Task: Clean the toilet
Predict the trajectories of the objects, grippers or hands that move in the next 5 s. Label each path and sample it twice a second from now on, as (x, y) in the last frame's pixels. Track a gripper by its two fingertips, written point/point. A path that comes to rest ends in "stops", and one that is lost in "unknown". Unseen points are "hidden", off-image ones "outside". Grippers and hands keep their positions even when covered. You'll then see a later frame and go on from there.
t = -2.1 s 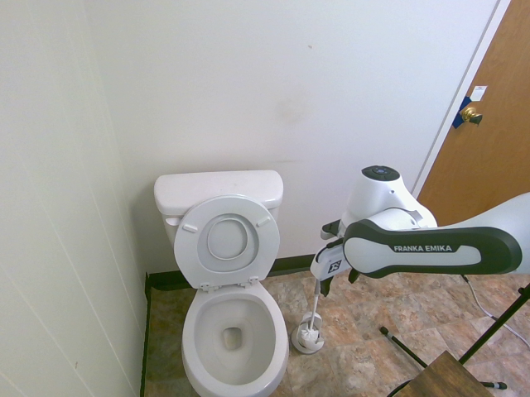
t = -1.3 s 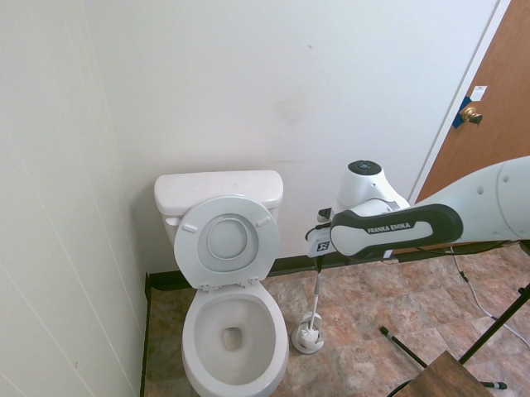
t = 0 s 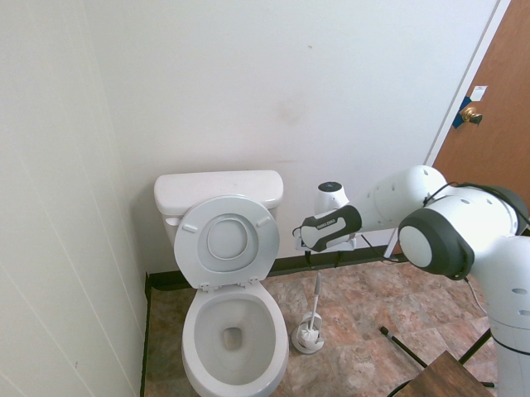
white toilet brush: (313, 312) (313, 312) (313, 312) (313, 312) (313, 312) (313, 312) (314, 312) (315, 312) (319, 311) (329, 302) (336, 283)
robot gripper: (311, 269)/(335, 268) (307, 278)/(331, 278) (306, 281)/(328, 281) (308, 283)/(326, 283) (310, 285)/(325, 285) (312, 286)/(323, 286) (315, 287)/(322, 287) (318, 289)/(323, 288) (322, 291)/(327, 290) (334, 281)/(340, 280) (343, 260)/(350, 258)

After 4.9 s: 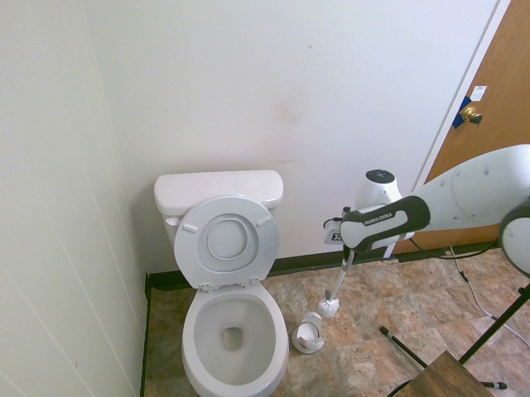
white toilet brush: (337, 286) (312, 282) (277, 292) (252, 294) (234, 305) (221, 309) (217, 310) (212, 319) (220, 330) (236, 329) (256, 317)
robot gripper: (344, 264)/(351, 262) (319, 258)/(327, 256) (283, 267)/(291, 265) (256, 272)/(263, 269) (231, 287)/(238, 285) (217, 291)/(225, 289) (211, 293)/(219, 291) (205, 306)/(213, 304) (217, 321)/(225, 318) (238, 318)/(245, 316) (262, 306)/(269, 304)

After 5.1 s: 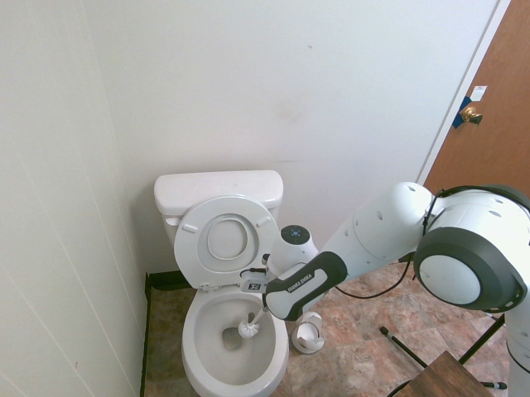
white toilet brush: (258, 316) (241, 309) (221, 312) (228, 311) (261, 293) (294, 275) (311, 278) (320, 292) (321, 300) (318, 306) (316, 310)
robot gripper: (265, 304)/(272, 302) (244, 295)/(250, 292) (220, 296)/(228, 293) (225, 294)/(233, 291) (262, 272)/(269, 270) (298, 250)/(306, 248) (316, 252)/(324, 250) (325, 266)/(332, 264) (325, 275)/(332, 274) (322, 281)/(328, 279) (320, 284)/(325, 283)

